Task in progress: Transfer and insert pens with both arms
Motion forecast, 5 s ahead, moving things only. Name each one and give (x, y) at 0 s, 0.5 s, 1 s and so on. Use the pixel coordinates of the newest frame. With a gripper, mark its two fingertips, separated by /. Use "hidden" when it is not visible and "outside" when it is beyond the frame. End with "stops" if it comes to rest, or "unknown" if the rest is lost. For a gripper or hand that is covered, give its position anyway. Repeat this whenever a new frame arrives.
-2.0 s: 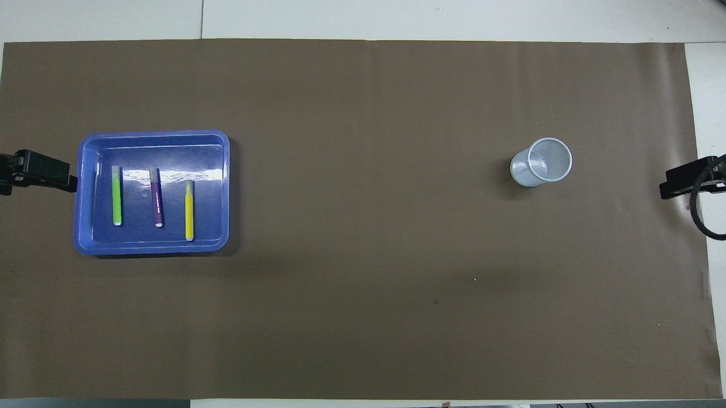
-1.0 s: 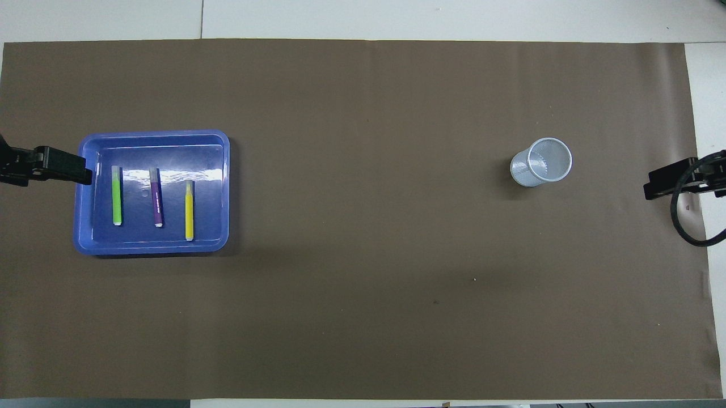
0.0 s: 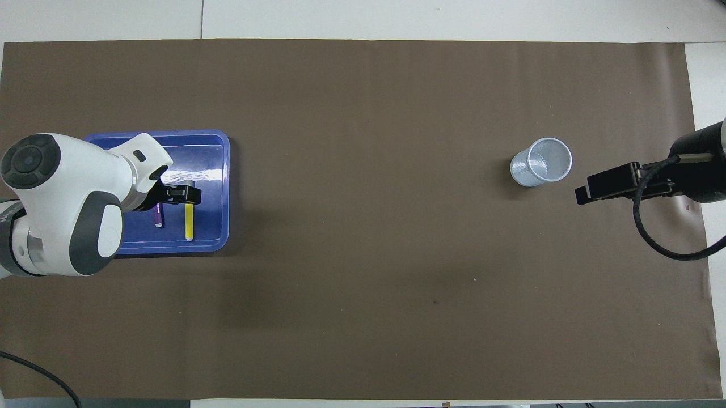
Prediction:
yellow pen: (189, 211) (189, 211) (189, 210) (188, 209) (181, 193) (229, 169) (280, 174) (331, 179) (363, 183) stops
robot's left gripper: (194, 198)/(155, 197) (204, 196)/(170, 195) (197, 200)/(183, 200) (192, 200)/(185, 200) (180, 177)/(173, 179) (221, 154)/(215, 161) (267, 144)/(266, 153) (333, 170)/(332, 180) (349, 176)/(348, 186) stops
robot's right gripper: (631, 194)/(579, 196) (606, 194)/(560, 194) (578, 204)/(539, 200) (562, 212)/(530, 202) (533, 216)/(510, 198) (496, 211)/(477, 187) (449, 210)/(426, 185) (406, 200)/(383, 170) (393, 199)/(371, 173) (389, 195)/(371, 173) (388, 190)/(373, 174)

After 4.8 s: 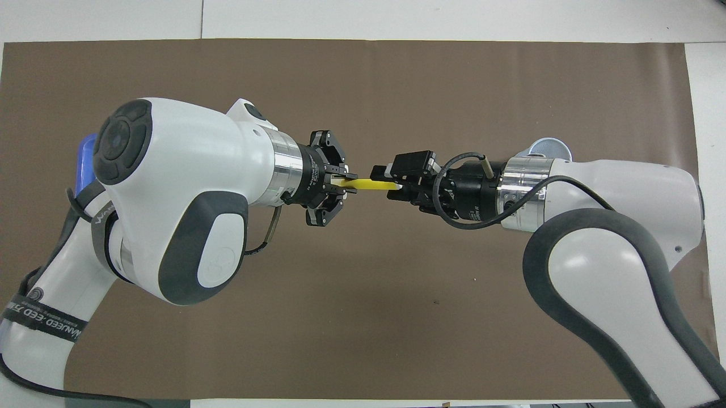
yellow pen: (365, 184) (366, 184) (365, 183) (364, 181) (364, 181) (371, 183) (441, 183) (541, 154) (557, 152) (548, 165) (548, 172)
robot's left gripper: (350, 177)/(350, 187) (351, 177)/(350, 187) (350, 176)/(349, 186) (347, 174)/(347, 184) (348, 175)/(347, 185) (349, 172)/(348, 189) (336, 151)/(315, 200) (267, 175)/(226, 196) (191, 190)/(149, 194) (178, 185)/(141, 189) (169, 185)/(145, 189)
robot's right gripper: (388, 191)/(373, 174) (388, 188)/(374, 172) (387, 182)/(376, 169) (383, 179)/(378, 173) (380, 180)/(375, 175) (380, 180)/(375, 174) (455, 178)/(448, 177) (564, 140)/(555, 142) (577, 137)/(569, 140) (562, 155)/(552, 158) (584, 140)/(542, 154)

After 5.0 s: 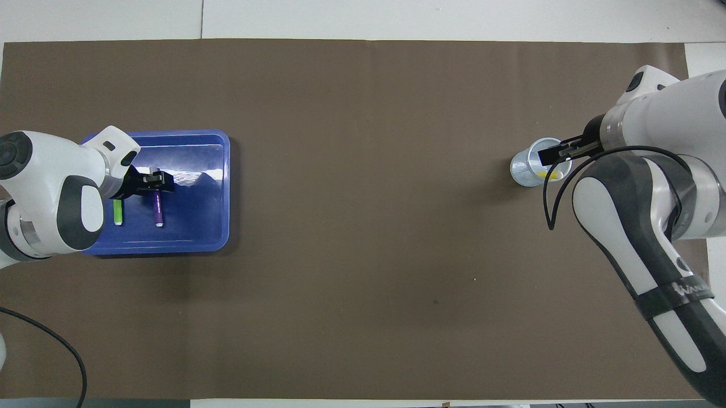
yellow pen: (548, 173) (544, 164) hidden hidden (541, 155) (541, 155) (541, 155) (541, 155) (541, 155) hidden hidden
purple pen: (157, 197) (160, 195) (168, 193) (231, 181) (281, 170) (325, 164) (331, 164) (332, 164) (332, 164) (352, 165) (430, 154)
robot's left gripper: (171, 185)/(144, 190) (163, 186)/(157, 187) (166, 178)/(159, 182) (228, 168)/(224, 175) (276, 158)/(272, 166) (315, 152)/(312, 161) (323, 152)/(321, 162) (323, 154)/(321, 163) (322, 152)/(320, 162) (324, 145)/(316, 172) (283, 146)/(251, 180)
robot's right gripper: (583, 142)/(544, 155) (533, 139)/(496, 141) (462, 160)/(429, 146) (428, 163)/(394, 144) (398, 174)/(371, 155) (370, 191)/(343, 166) (364, 182)/(341, 160) (356, 176)/(343, 164) (352, 173)/(346, 168) (353, 173)/(348, 168) (453, 155)/(446, 153)

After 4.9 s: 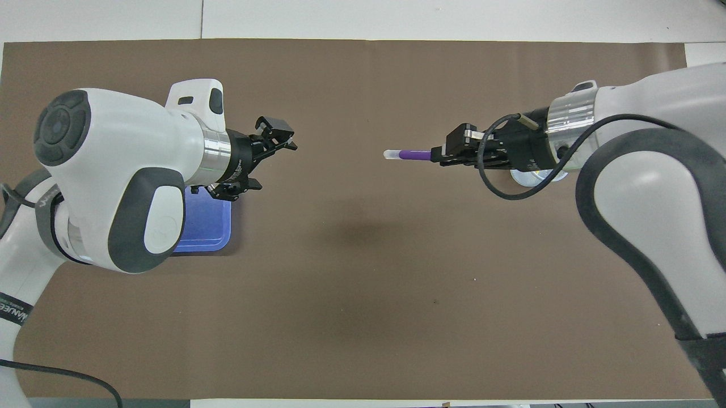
purple pen: (419, 155) (525, 139) (553, 151) (553, 164) (551, 171) (552, 170) (552, 169) (552, 169) hidden hidden hidden
green pen: hidden (118, 196) (118, 196) (118, 196) (121, 195) (126, 187) (174, 183) (253, 178) (309, 158) (347, 154) (355, 156)
robot's left gripper: (290, 145)/(259, 181) (216, 169)/(175, 181) (137, 174)/(95, 181) (133, 182)/(96, 191) (126, 191)/(113, 195) (129, 186)/(122, 188) (169, 174)/(163, 178) (256, 170)/(251, 177) (307, 150)/(304, 159) (346, 146)/(345, 155) (348, 147)/(346, 156)
robot's right gripper: (439, 159)/(432, 156) (557, 132)/(548, 135) (579, 147)/(571, 151) (568, 163)/(560, 167) (569, 168)/(556, 174) (574, 151)/(535, 170) (485, 159)/(451, 151) (445, 152)/(413, 131) (412, 168)/(386, 146) (386, 180)/(360, 156) (378, 175)/(360, 159)

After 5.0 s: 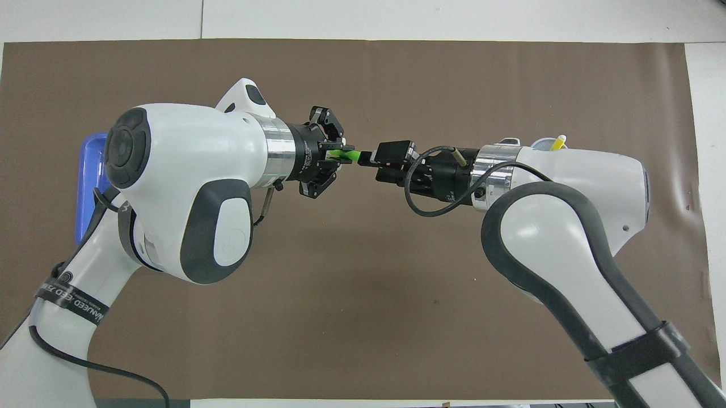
green pen: (355, 156) (357, 159) (357, 159) (358, 157) (419, 160) (529, 150) (558, 158) (555, 170) stops
robot's left gripper: (348, 147)/(346, 156) (351, 150)/(349, 159) (348, 148)/(346, 157) (350, 145)/(346, 163) (328, 134)/(306, 179) (255, 154)/(215, 178) (175, 162)/(129, 177) (118, 168)/(63, 178) (94, 184)/(34, 190) (91, 188)/(31, 195) (102, 191)/(42, 195)
robot's right gripper: (378, 174)/(360, 159) (377, 169)/(363, 156) (374, 165)/(369, 160) (374, 164)/(369, 159) (441, 164)/(434, 162) (568, 146)/(559, 150) (580, 153)/(572, 157) (585, 157)/(567, 167) (639, 144)/(592, 168) (707, 171)/(650, 193) (713, 169)/(654, 188)

